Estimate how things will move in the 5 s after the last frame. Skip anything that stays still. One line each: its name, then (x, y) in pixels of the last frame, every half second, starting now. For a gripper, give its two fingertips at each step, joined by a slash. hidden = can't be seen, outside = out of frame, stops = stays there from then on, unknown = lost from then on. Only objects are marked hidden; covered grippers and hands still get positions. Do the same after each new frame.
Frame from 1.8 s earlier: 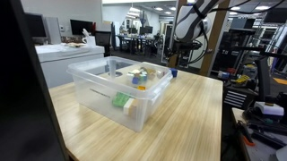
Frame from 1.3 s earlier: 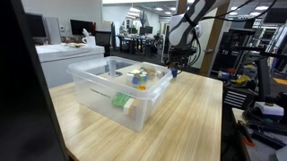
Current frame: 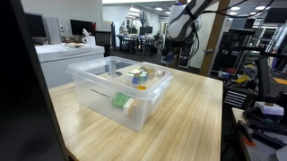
dark blue block: (169, 57) (160, 49) (156, 46) (152, 43) hidden hidden hidden hidden hidden hidden hidden
gripper: (172, 59)/(165, 60) (159, 44)/(152, 44) (159, 50)/(153, 51) (155, 47)/(151, 48) (154, 34)/(147, 33) (168, 43)/(162, 45) (176, 60)/(167, 63) (172, 66)/(161, 67) (166, 70)/(155, 71) (166, 73)/(156, 75) (168, 73)/(160, 74)

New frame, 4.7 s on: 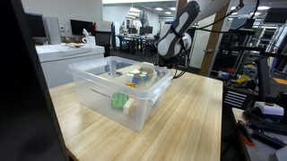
red and white block: (161, 74) (164, 65) (159, 59) (153, 53) (139, 84) (134, 98) stops
gripper: (166, 73)/(158, 74) (168, 68)/(161, 69) (155, 48)/(148, 48) (150, 50)/(143, 50) (152, 47)/(146, 47) (159, 38)/(153, 37) (172, 47)/(163, 47) (168, 60)/(159, 62) (161, 66)/(152, 69) (155, 68)/(148, 72) (153, 70)/(150, 72)

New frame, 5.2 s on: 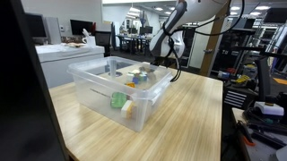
yellow block assembly: (150, 74) (147, 60) (145, 47) (130, 38) (118, 62) (115, 88) (114, 93) stops
gripper: (155, 69)/(151, 71) (159, 67)/(156, 69) (156, 53)/(152, 54) (131, 36)/(127, 35) (139, 48)/(136, 48) (148, 43)/(142, 42) (165, 44)/(158, 46) (170, 59)/(164, 63) (163, 62)/(157, 67) (158, 63)/(151, 68) (153, 64)/(147, 68)

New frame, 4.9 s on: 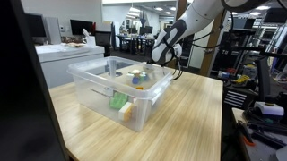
yellow toy car: (148, 70) (148, 69) (152, 63) (141, 60) (130, 57) (138, 70) (142, 83) stops
gripper: (154, 64)/(147, 69) (151, 65)/(147, 68) (154, 60)/(151, 62) (140, 45)/(137, 46) (124, 51)/(121, 51) (141, 53)/(141, 53) (152, 51)/(154, 51) (154, 42)/(150, 41) (166, 55)/(158, 56) (167, 66)/(158, 68) (159, 66)/(147, 66)

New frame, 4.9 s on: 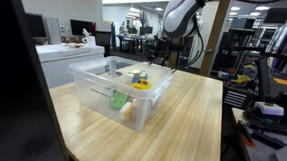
green and gray block: (143, 76) (143, 76) (143, 76) (143, 76) (143, 75) (145, 70) (135, 50) (130, 47) (97, 88) (88, 99) (88, 99)
gripper: (161, 66)/(149, 67) (156, 67)/(144, 67) (155, 71)/(142, 71) (154, 75)/(142, 77) (148, 74)/(142, 75) (148, 70)/(144, 70) (137, 50)/(132, 50) (131, 46)/(125, 44) (144, 44)/(134, 39) (155, 45)/(144, 41) (159, 60)/(149, 63)

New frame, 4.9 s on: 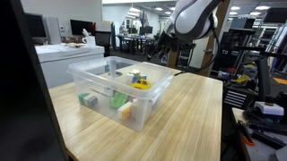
green and blue block: (141, 77) (141, 77) (141, 77) (141, 77) (141, 77) (141, 77) (140, 74) (136, 64) (132, 54) (112, 81) (97, 103)
gripper: (159, 58)/(148, 60) (153, 68)/(146, 75) (147, 67)/(144, 76) (138, 69)/(138, 80) (141, 73)/(141, 83) (143, 77)/(142, 84) (143, 80)/(142, 83) (144, 68)/(142, 71) (131, 47)/(128, 47) (134, 49)/(129, 48) (145, 47)/(137, 47)

